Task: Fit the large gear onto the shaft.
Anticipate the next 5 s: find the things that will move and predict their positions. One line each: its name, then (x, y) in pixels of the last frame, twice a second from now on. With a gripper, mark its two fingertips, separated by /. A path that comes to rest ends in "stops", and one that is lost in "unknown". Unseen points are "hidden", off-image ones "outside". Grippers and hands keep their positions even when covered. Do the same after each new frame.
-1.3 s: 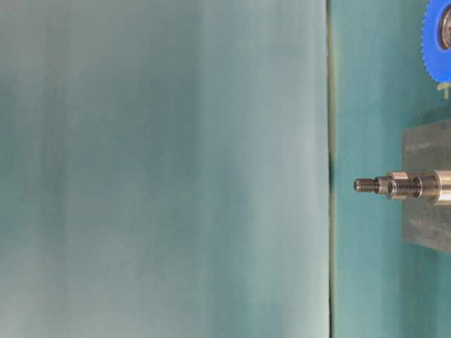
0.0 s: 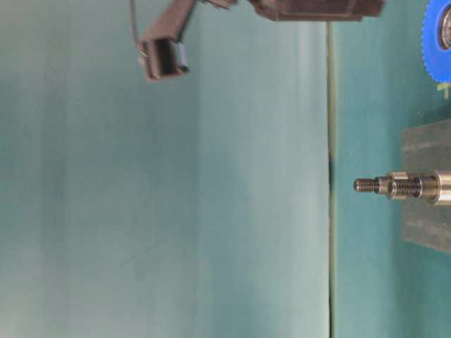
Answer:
large blue gear: (449, 31) (449, 31) (449, 31) (449, 31) (440, 33) (415, 73) (386, 122) (357, 172) (354, 182) (357, 184) (376, 185)
black robot gripper: (383, 8)/(362, 14) (414, 15)/(394, 17) (445, 21)/(427, 19) (450, 25)/(444, 23) (445, 23)/(436, 23) (417, 65)/(407, 62) (383, 118)/(373, 112) (349, 171)/(340, 162) (345, 181)/(336, 172) (348, 182)/(339, 172) (361, 182)/(344, 168)

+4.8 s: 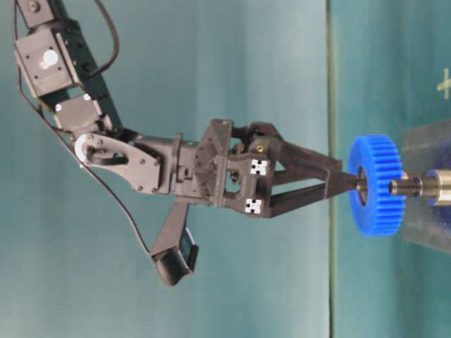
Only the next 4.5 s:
black robot gripper: (359, 182)/(342, 167) (363, 183)/(347, 170) (372, 173)/(355, 163) (353, 150)/(341, 144) (329, 125)/(322, 122) (332, 96)/(326, 97) (333, 90)/(327, 91) (334, 91)/(328, 92) (335, 94)/(328, 94) (335, 96)/(329, 96)

